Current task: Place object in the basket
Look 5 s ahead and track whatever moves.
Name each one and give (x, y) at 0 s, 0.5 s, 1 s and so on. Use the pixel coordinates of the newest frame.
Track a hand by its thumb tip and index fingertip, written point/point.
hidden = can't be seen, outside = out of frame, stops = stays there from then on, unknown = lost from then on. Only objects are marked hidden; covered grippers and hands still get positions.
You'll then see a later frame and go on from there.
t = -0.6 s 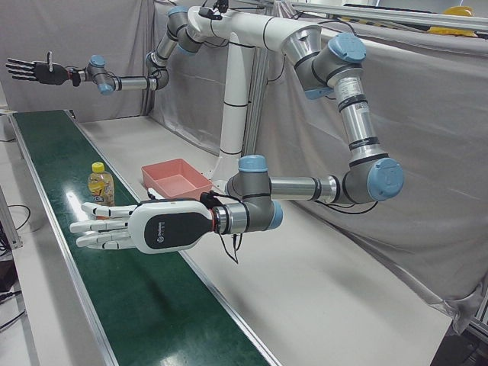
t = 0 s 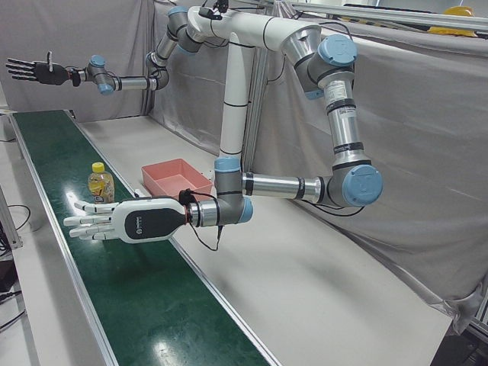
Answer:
drink bottle with yellow cap: (102, 198) (102, 198) (102, 198) (102, 198) (102, 198) (102, 198) (103, 194) (112, 174) (125, 161) (145, 163) (166, 166)
right robot hand: (136, 191)/(74, 204) (131, 184)/(69, 201) (126, 177)/(64, 198) (122, 173)/(61, 194) (118, 170)/(60, 190) (113, 170)/(64, 185) (108, 172)/(78, 177) (116, 152)/(88, 157) (128, 140)/(101, 145) (149, 142)/(124, 150) (170, 145)/(147, 154)

